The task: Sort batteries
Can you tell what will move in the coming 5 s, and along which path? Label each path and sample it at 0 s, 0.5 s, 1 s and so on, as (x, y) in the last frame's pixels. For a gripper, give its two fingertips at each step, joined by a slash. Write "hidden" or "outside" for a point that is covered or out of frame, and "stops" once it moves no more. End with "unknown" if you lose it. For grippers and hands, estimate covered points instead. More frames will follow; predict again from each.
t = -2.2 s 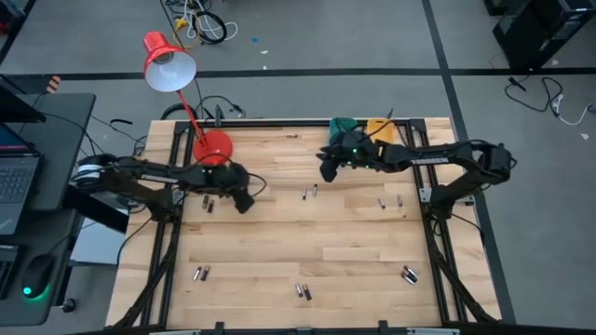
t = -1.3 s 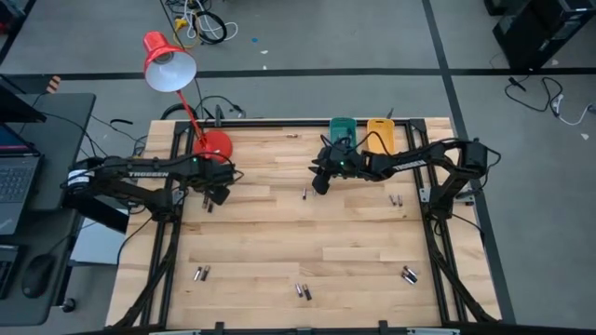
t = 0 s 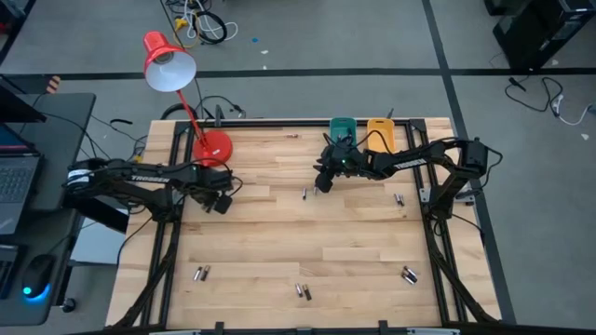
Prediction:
black and copper battery: (205, 203) hidden hidden (323, 143) (339, 137) hidden hidden hidden hidden (337, 142) (337, 142)
robot's left gripper: (208, 197)/(211, 199) (244, 170)/(247, 172) (290, 146)/(291, 148) (325, 139)/(326, 142) (341, 132)/(342, 135) (339, 126)/(341, 129) (340, 127)/(344, 132) (338, 137)/(341, 144) (294, 167)/(296, 175) (262, 179)/(266, 187) (236, 195)/(241, 202)
robot's right gripper: (313, 167)/(316, 162) (317, 171)/(319, 168) (333, 155)/(336, 152) (354, 151)/(357, 148) (362, 152)/(366, 150) (361, 153)/(365, 151) (360, 153)/(364, 151) (360, 153)/(364, 150) (361, 157)/(365, 154) (357, 159)/(361, 157) (320, 169)/(323, 165)

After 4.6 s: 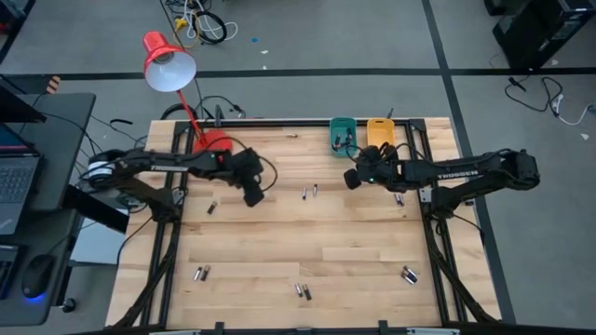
black and copper battery: (211, 207) (211, 207) (210, 207) (209, 208) (209, 208) (212, 205) hidden hidden (291, 158) stops
robot's left gripper: (255, 182)/(260, 190) (232, 197)/(238, 204) (219, 196)/(225, 204) (209, 202)/(214, 209) (213, 205)/(216, 208) (231, 190)/(233, 193) (271, 170)/(273, 173) (291, 154)/(292, 157) stops
robot's right gripper: (355, 159)/(359, 157) (315, 172)/(318, 168) (312, 173)/(315, 169) (310, 167)/(313, 163) (309, 169)/(312, 164) (307, 170)/(310, 165) (305, 176)/(308, 172) (302, 169)/(305, 163) (293, 167)/(297, 158) (291, 164)/(294, 155) (288, 161)/(289, 159)

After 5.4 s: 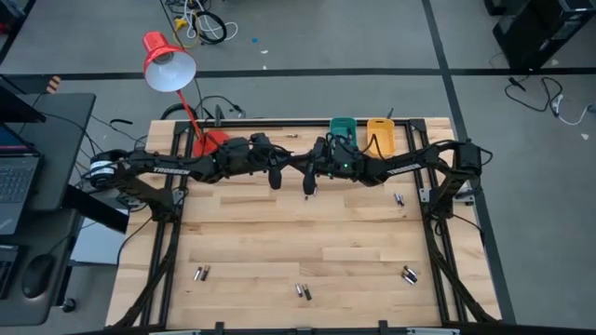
black and copper battery: (292, 158) (290, 157) (294, 156) (297, 155) hidden hidden hidden hidden (340, 145) stops
robot's left gripper: (294, 153)/(296, 156) (292, 147)/(296, 154) (291, 142)/(296, 152) (281, 139)/(286, 150) (276, 154)/(279, 165) (274, 158)/(277, 168) (274, 155)/(277, 166) (273, 158)/(277, 169) (270, 163)/(273, 174) (278, 176)/(280, 188) (290, 186)/(292, 197)
robot's right gripper: (288, 161)/(289, 159) (290, 158)/(290, 156) (291, 157)/(292, 156) (300, 153)/(301, 151) (317, 142)/(319, 141) (333, 137)/(336, 136) (334, 141)/(342, 137) (335, 157)/(342, 148) (353, 203)/(360, 196) (364, 239)/(369, 233) (388, 266)/(392, 262)

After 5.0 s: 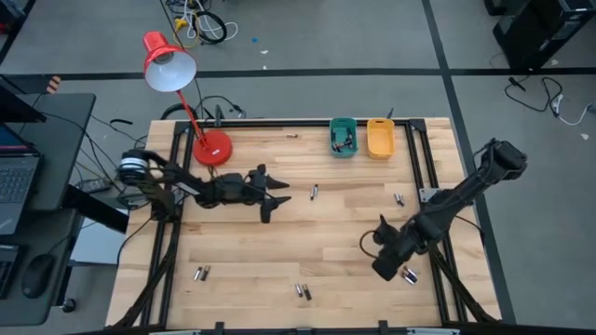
slim silver battery: (411, 275) hidden hidden hidden hidden hidden hidden hidden hidden hidden (409, 259)
silver and black battery: (408, 278) hidden hidden hidden hidden hidden hidden hidden hidden hidden (395, 276)
robot's left gripper: (290, 186)/(292, 197) (306, 192)/(307, 204) (307, 191)/(308, 202) (306, 190)/(308, 202) (306, 189)/(308, 201) (306, 189)/(308, 201) (306, 190)/(308, 201) (306, 191)/(308, 203) (305, 192)/(307, 204) (303, 195)/(305, 206) (303, 198)/(304, 209)
robot's right gripper: (388, 266)/(392, 262) (407, 278)/(411, 274) (413, 284)/(417, 279) (417, 287)/(421, 284) (413, 284)/(416, 280) (411, 279)/(414, 275) (416, 280)/(417, 279) (401, 268)/(402, 266) (361, 213)/(363, 211) (341, 147)/(343, 146) (339, 137)/(343, 134)

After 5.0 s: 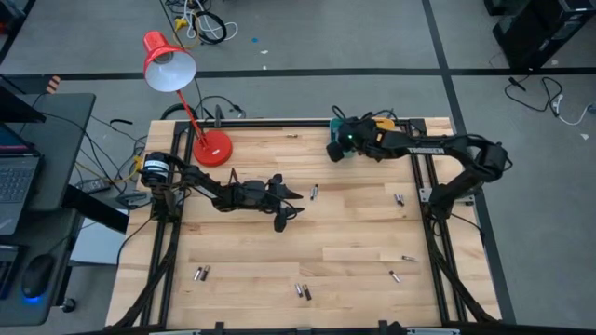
black and copper battery: (205, 274) (205, 274) (205, 274) (205, 274) hidden hidden hidden hidden hidden hidden (282, 215)
silver battery: (197, 274) (197, 274) (197, 274) (197, 274) (197, 274) hidden hidden hidden hidden hidden (181, 257)
robot's left gripper: (303, 198)/(304, 209) (302, 203)/(302, 215) (280, 220)/(281, 233) (250, 239)/(254, 250) (217, 258)/(225, 268) (202, 259)/(211, 268) (204, 265)/(212, 274) (210, 265)/(212, 268) (231, 244)/(233, 247) (266, 217)/(268, 220) (284, 210)/(285, 214)
robot's right gripper: (339, 137)/(343, 134) (336, 137)/(342, 133) (320, 160)/(325, 155) (311, 190)/(315, 184) (296, 206)/(300, 199) (291, 204)/(295, 197) (287, 201)/(291, 195) (287, 202)/(290, 196) (282, 221)/(284, 214) (282, 226)/(285, 219) (280, 220)/(282, 212)

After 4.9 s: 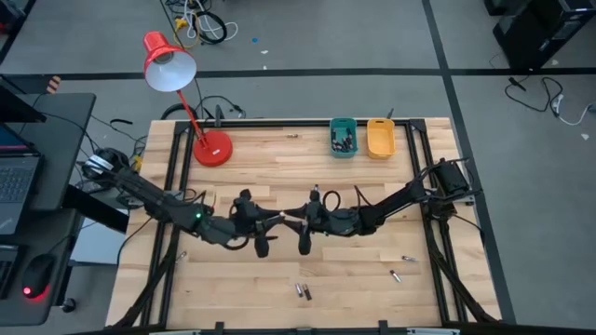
black and copper battery: (282, 216) (283, 212) (282, 214) hidden hidden hidden hidden (342, 139) stops
robot's left gripper: (282, 212)/(284, 215) (285, 209)/(286, 213) (285, 209)/(286, 213) (274, 197)/(279, 209) (249, 189)/(255, 201) (242, 195)/(249, 206) (239, 209)/(244, 218) (234, 232)/(237, 241) (197, 248)/(202, 256) (190, 257)/(194, 262) (194, 243)/(197, 248)
robot's right gripper: (280, 219)/(282, 212) (280, 222)/(281, 214) (279, 217)/(279, 216) (280, 203)/(280, 201) (314, 145)/(316, 144) (339, 131)/(342, 130) (335, 135)/(342, 131) (302, 163)/(308, 157) (298, 192)/(303, 185) stops

